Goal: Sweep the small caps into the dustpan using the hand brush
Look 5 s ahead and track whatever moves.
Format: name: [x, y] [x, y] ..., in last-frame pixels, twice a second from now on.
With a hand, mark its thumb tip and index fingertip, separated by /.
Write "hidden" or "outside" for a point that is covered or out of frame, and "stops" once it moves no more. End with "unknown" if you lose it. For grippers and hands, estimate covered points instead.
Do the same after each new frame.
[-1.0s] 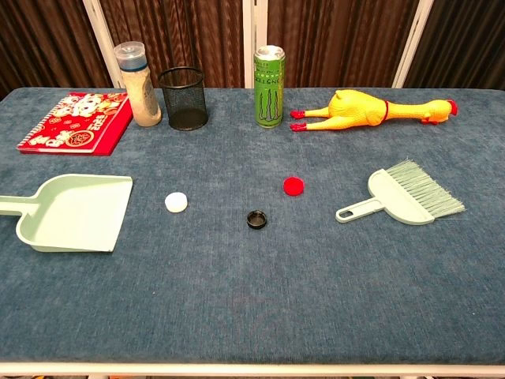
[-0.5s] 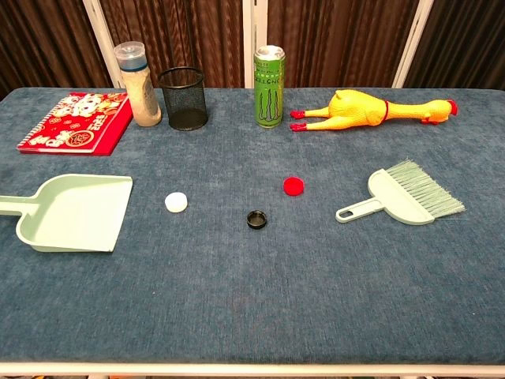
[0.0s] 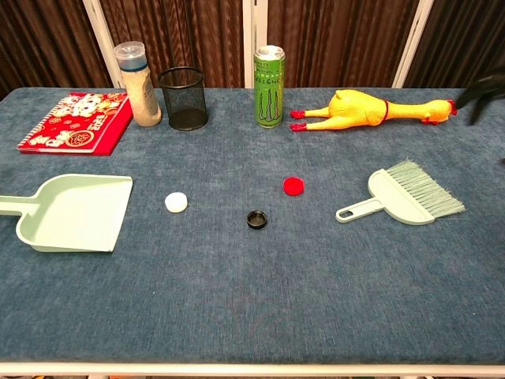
pale green hand brush: [405, 195] [405, 195] [405, 195] [403, 195] [409, 189] [436, 148] [446, 103] [436, 121] [428, 131] [394, 150] [325, 172]
pale green dustpan: [71, 212] [71, 212] [71, 212] [71, 212] [71, 212] [71, 212] [71, 212] [71, 212] [70, 212] [79, 210] [93, 206]
left robot hand: outside outside outside outside outside outside [15, 200]/[42, 156] [12, 216]/[29, 183] [15, 215]/[24, 196] [23, 215]/[31, 196] [37, 208]/[46, 190]
right robot hand: [503, 161]/[470, 124] [414, 191]/[377, 158] [381, 214]/[355, 190] [364, 217]/[348, 203] [368, 208]/[354, 194] [392, 151]/[380, 134] [401, 94]/[403, 79] [393, 108]/[393, 94] [386, 120]/[385, 107] [356, 136]/[354, 122] [292, 156]/[291, 143]

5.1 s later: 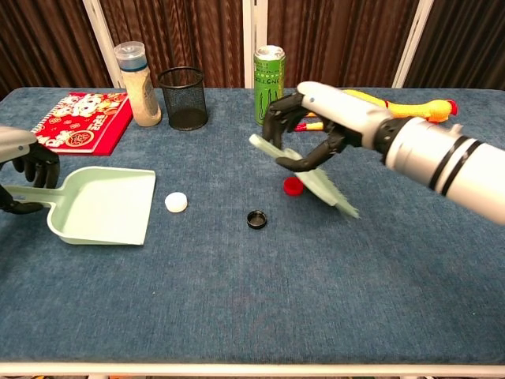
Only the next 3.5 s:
pale green hand brush: [309, 177] [271, 184] [260, 182] [246, 184] [234, 183] [235, 166] [307, 158] [377, 167]
pale green dustpan: [96, 205] [130, 204] [168, 210] [189, 205] [212, 205] [220, 202] stops
white bottle cap: [176, 202] [191, 202] [219, 205] [235, 208] [233, 220] [219, 222] [216, 219] [215, 220]
red bottle cap: [294, 186] [274, 192] [264, 194] hidden [241, 208] [229, 207] [225, 204] [225, 205]
black bottle cap: [256, 220] [256, 220] [256, 220] [256, 220] [253, 223] [242, 225] stops
left robot hand: [40, 207]/[50, 189] [78, 203]/[86, 186] [118, 208]/[127, 191] [143, 203]/[150, 186] [167, 203]/[174, 186] [174, 198]/[184, 181] [163, 188]/[179, 160] [151, 182]/[167, 137]
right robot hand: [278, 160]/[277, 148] [238, 166]/[238, 154] [228, 161]/[230, 150] [214, 162]/[216, 151] [201, 160]/[204, 149] [206, 144]/[208, 133] [275, 144]/[274, 130] [339, 169]/[335, 153]

